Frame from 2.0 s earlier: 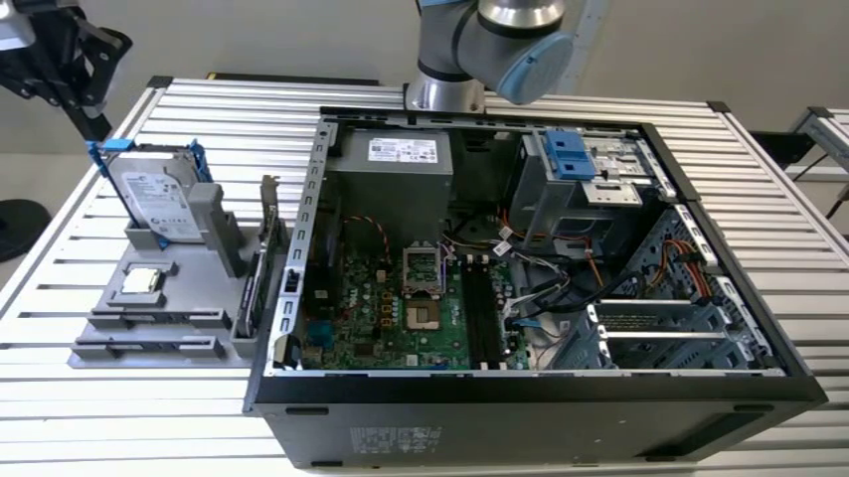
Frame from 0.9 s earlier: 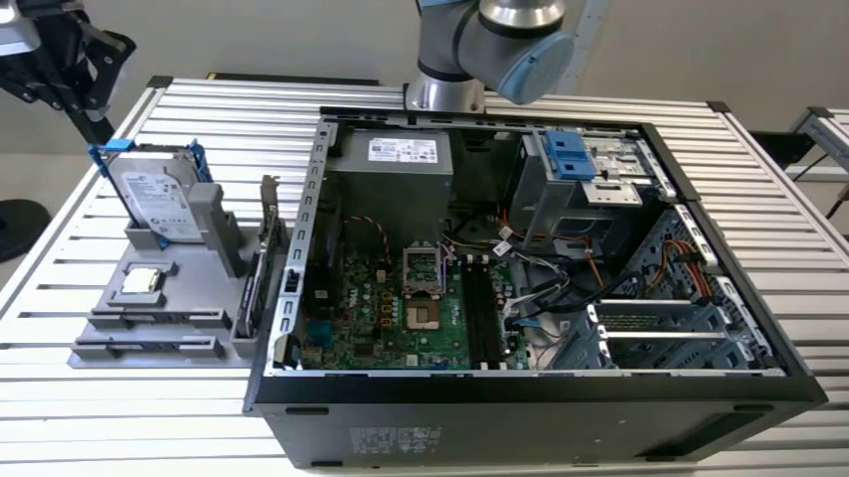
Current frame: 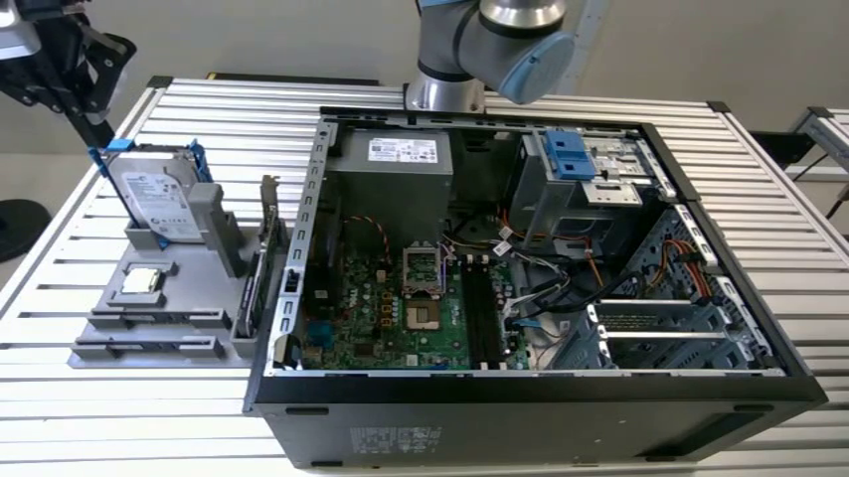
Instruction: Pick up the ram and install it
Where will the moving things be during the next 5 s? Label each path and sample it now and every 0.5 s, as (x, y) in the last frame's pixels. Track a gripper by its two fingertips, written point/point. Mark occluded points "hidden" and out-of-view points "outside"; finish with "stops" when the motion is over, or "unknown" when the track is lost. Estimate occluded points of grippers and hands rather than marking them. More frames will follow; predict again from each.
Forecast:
gripper: (102, 141)/(102, 141) (102, 143)/(102, 143) (102, 145)/(102, 145) (101, 147)/(101, 147) (101, 149)/(101, 149) (100, 152)/(100, 152) (99, 155)/(99, 155) (97, 159)/(97, 159) (94, 163)/(94, 163) (92, 168)/(92, 168) (89, 172)/(89, 172)

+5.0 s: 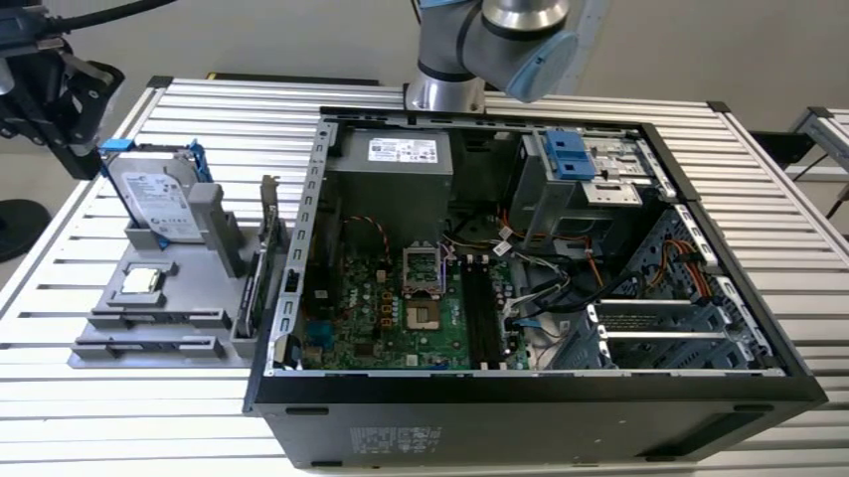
gripper: (89, 172)/(89, 172) (87, 176)/(87, 176) (84, 181)/(84, 181) (82, 185)/(82, 185) (79, 189)/(79, 189) (77, 193)/(77, 193) (75, 196)/(75, 196) (73, 200)/(73, 200) stops

